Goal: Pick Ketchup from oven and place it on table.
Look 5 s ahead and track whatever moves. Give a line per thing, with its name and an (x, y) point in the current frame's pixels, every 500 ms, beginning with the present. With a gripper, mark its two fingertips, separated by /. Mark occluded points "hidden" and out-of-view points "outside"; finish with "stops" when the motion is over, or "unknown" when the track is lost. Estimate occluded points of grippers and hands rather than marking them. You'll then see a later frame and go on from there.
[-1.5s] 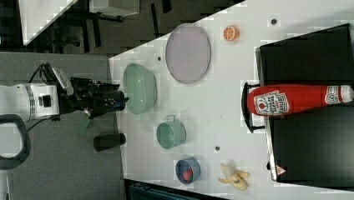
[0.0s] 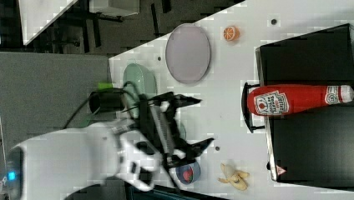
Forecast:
red ketchup bottle: (296, 99) (296, 99) (296, 100) (255, 93) (186, 82) (152, 80) (179, 93) (200, 99) (211, 103) (217, 105) (217, 105)
black robot gripper: (201, 101)/(213, 139) (261, 85)/(267, 125) (275, 85)/(279, 117) (241, 81)/(244, 110) (174, 73)/(178, 103) (142, 74)/(147, 100) (172, 91)/(180, 107) (193, 97)/(201, 111) (191, 97)/(201, 113) (177, 94)/(187, 114) (141, 93)/(152, 117)

